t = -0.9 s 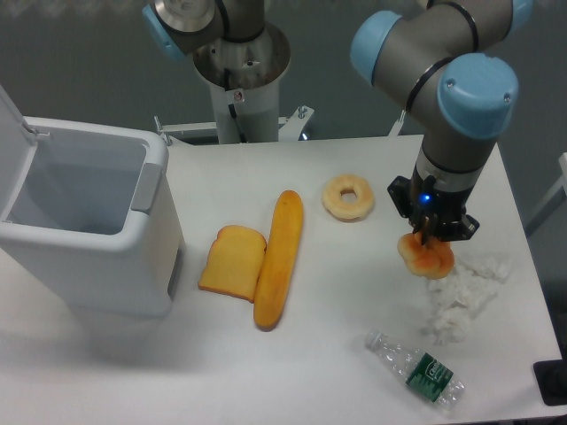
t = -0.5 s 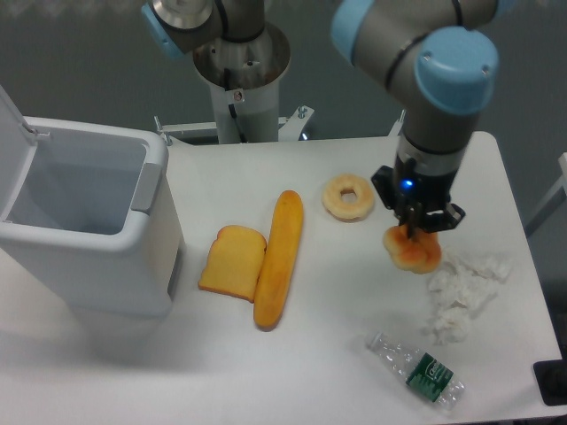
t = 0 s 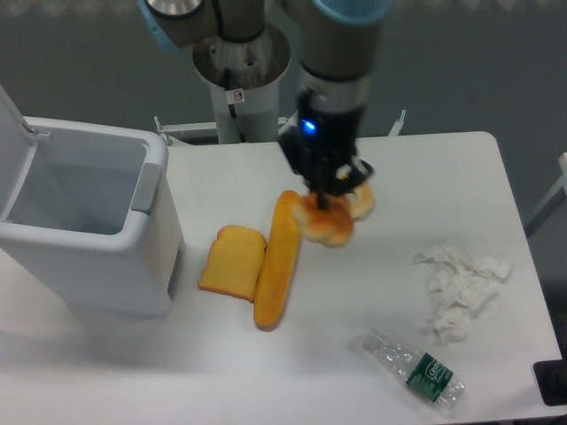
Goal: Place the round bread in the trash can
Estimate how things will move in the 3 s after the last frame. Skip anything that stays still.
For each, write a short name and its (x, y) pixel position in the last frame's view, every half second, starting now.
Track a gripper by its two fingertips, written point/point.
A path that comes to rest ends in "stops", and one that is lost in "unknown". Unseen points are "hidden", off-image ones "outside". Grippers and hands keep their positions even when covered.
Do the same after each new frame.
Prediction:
round golden bread roll: (323, 220) (183, 181) hidden hidden hidden hidden hidden
gripper: (319, 207)/(319, 207) (184, 167)/(184, 167) (82, 148)/(81, 147) (91, 160)/(46, 124) (178, 174)/(126, 144) (364, 200)/(311, 176) (428, 236)/(380, 208)

